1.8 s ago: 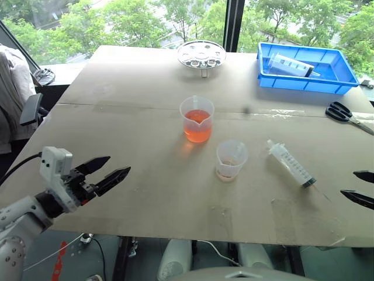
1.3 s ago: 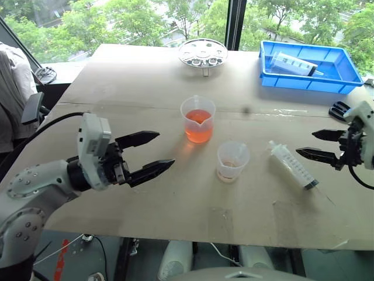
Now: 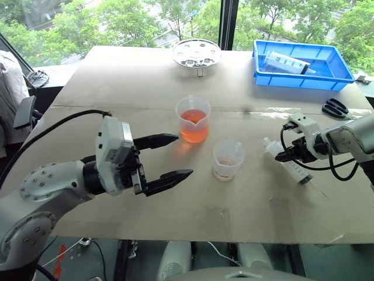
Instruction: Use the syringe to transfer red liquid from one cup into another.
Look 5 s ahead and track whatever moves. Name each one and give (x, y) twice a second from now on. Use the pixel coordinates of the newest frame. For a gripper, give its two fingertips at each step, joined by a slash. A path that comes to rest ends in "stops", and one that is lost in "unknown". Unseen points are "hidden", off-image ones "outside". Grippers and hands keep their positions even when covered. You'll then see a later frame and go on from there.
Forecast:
clear plastic syringe: (288, 162) (218, 80) (187, 71) (186, 89) (183, 90) (180, 90) (177, 91) (177, 90) (177, 89) stops
left gripper: (179, 137)/(193, 170) (138, 110)/(160, 134) (113, 84)/(141, 105) (123, 63)/(148, 85) (142, 49)/(164, 70) (150, 42)/(170, 64) (155, 41)/(172, 64) (166, 49)/(173, 63) (171, 52)/(174, 59) (170, 49)/(173, 56) (169, 47)/(172, 55)
right gripper: (275, 158)/(285, 149) (207, 78)/(222, 72) (178, 70)/(194, 64) (177, 87)/(192, 80) (174, 88)/(189, 81) (171, 88)/(186, 81) (168, 90)/(183, 83) stops

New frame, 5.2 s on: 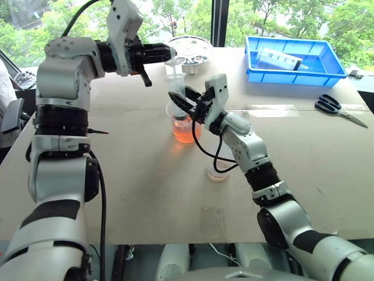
clear plastic syringe: (176, 86) (171, 85) (194, 86) (217, 87) (226, 105) (223, 119) (219, 133) (218, 133) (218, 132) (218, 132) (225, 122)
left gripper: (169, 47)/(172, 54) (141, 33)/(165, 55) (154, 59)/(174, 81) (167, 84)/(183, 108) (180, 104)/(192, 130) (191, 91)/(203, 117) (201, 78)/(214, 104) (210, 84)/(219, 105) (215, 92)/(220, 105) (221, 100)/(221, 105) (223, 85)/(225, 92)
right gripper: (168, 93)/(183, 85) (162, 90)/(178, 83) (184, 93)/(201, 85) (207, 96)/(225, 88) (217, 115)/(234, 106) (214, 128)/(230, 117) (211, 140)/(226, 129) (210, 139)/(225, 127) (210, 137)/(225, 125) (210, 135)/(225, 122) (216, 125)/(232, 112)

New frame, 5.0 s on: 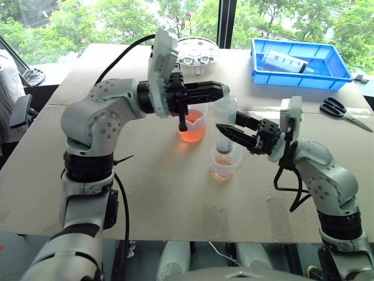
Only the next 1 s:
clear plastic syringe: (225, 122) (266, 87) (292, 136)
left gripper: (223, 85)/(225, 92) (193, 102)/(201, 130) (191, 132)/(203, 164)
right gripper: (216, 125)/(232, 112) (257, 88)/(278, 81) (281, 131)/(290, 127)

